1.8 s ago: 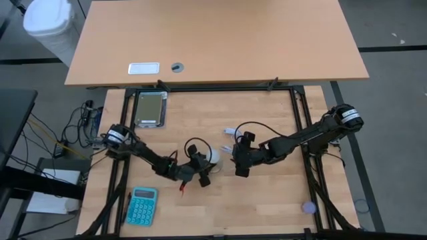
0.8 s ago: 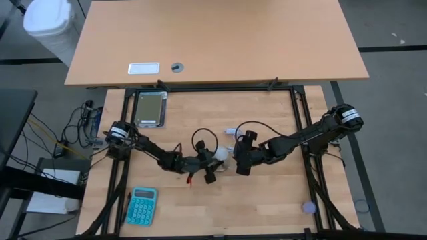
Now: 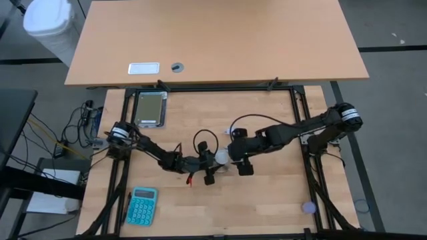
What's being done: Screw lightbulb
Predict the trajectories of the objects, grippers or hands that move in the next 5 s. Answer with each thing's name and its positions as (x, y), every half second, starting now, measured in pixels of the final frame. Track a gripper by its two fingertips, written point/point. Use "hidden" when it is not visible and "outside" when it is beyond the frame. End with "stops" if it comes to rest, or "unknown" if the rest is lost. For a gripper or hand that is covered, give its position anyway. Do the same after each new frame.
robot's right gripper: (232, 163)/(231, 148) (227, 165)/(225, 150) (224, 166)/(221, 152) (224, 166)/(222, 153) (234, 164)/(233, 149) (228, 169)/(227, 155) (221, 167)/(221, 154) (220, 163)/(224, 150) (217, 164)/(220, 154) stops

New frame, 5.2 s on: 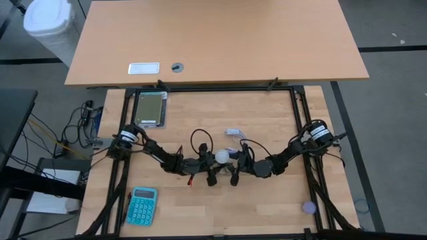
robot's right gripper: (220, 162)/(222, 156) (221, 165)/(222, 158) (222, 167)/(222, 161) (226, 169)/(224, 163) (225, 167)/(222, 161) (222, 171)/(220, 160) (221, 167)/(221, 160) (220, 165)/(221, 159) (219, 162)/(223, 157) (216, 162)/(221, 157) (216, 172)/(222, 159)

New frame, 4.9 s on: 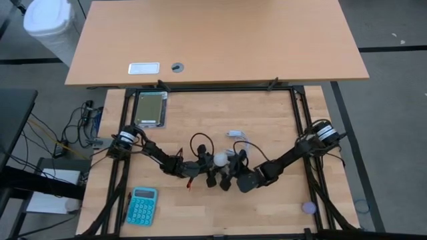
robot's left gripper: (222, 155)/(225, 163) (221, 154)/(224, 161) (221, 155)/(224, 162) (221, 155)/(224, 163) (221, 155)/(224, 163) (221, 155)/(224, 162) (220, 153)/(223, 161) (220, 153)/(224, 161) (221, 154)/(224, 162) (222, 156)/(225, 164) (225, 165)/(226, 174)
robot's right gripper: (215, 170)/(221, 159) (221, 171)/(227, 156) (221, 167)/(225, 154) (220, 165)/(220, 153) (220, 161)/(220, 154) (221, 160)/(222, 153) (217, 161)/(220, 155) (216, 161)/(221, 156) (217, 169)/(223, 158) (227, 169)/(228, 154) (230, 167)/(225, 154)

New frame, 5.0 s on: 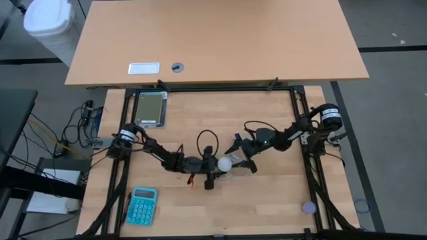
white power cord with switch: (240, 151) (242, 159) (243, 160) (243, 161) (243, 161) (243, 161) (243, 161) (245, 157) stops
robot's left gripper: (225, 165)/(226, 174) (227, 169)/(226, 177) (227, 168)/(226, 177) (227, 168)/(226, 177) (227, 168)/(226, 177) (226, 166)/(226, 175) (226, 165)/(226, 173) (225, 160)/(226, 168) (223, 158)/(225, 166) stops
robot's right gripper: (230, 167)/(225, 154) (230, 172)/(223, 159) (229, 174)/(221, 163) (225, 177)/(218, 166) (225, 176)/(219, 168) (222, 175)/(217, 168) (219, 175)/(217, 168) (221, 170)/(221, 162) (217, 169)/(219, 162) (216, 164)/(220, 158) (214, 169)/(220, 159)

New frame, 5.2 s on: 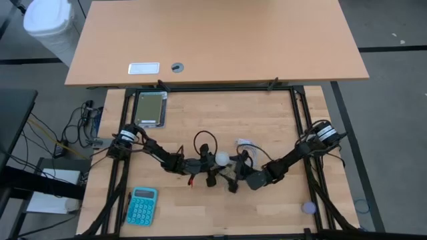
robot's right gripper: (219, 173)/(225, 158) (227, 175)/(225, 159) (227, 170)/(222, 157) (224, 171)/(218, 158) (223, 172)/(217, 160) (221, 171)/(216, 158) (219, 172)/(215, 165) (217, 171)/(215, 163) (216, 169)/(217, 161) (214, 164)/(217, 157) (214, 161)/(219, 156)

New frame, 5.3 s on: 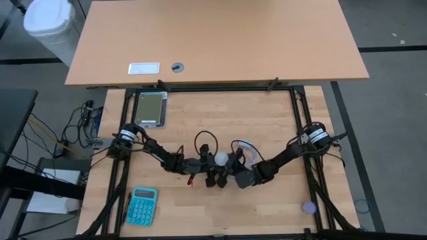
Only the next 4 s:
white light bulb: (222, 159) (222, 162) (223, 166) (223, 168) (223, 169) (222, 169) (221, 169) (221, 166) (224, 162)
round white lamp socket: (222, 168) (223, 171) (223, 174) (223, 176) (223, 177) (223, 177) (222, 177) (222, 174) (223, 171)
white power cord with switch: (246, 154) (245, 157) (244, 161) (244, 163) (244, 164) (244, 164) (244, 165) (245, 161) (245, 158)
robot's left gripper: (223, 157)/(225, 165) (224, 162)/(225, 170) (225, 168)/(225, 176) (226, 170)/(225, 179) (226, 171)/(225, 179) (226, 171)/(225, 179) (226, 169)/(225, 178) (225, 165)/(225, 173) (224, 161)/(226, 170)
robot's right gripper: (211, 166)/(218, 157) (226, 173)/(228, 159) (225, 175)/(221, 162) (225, 178)/(217, 167) (222, 177)/(215, 167) (221, 176)/(216, 168) (218, 176)/(215, 168) (217, 174)/(216, 166) (219, 169)/(221, 162)

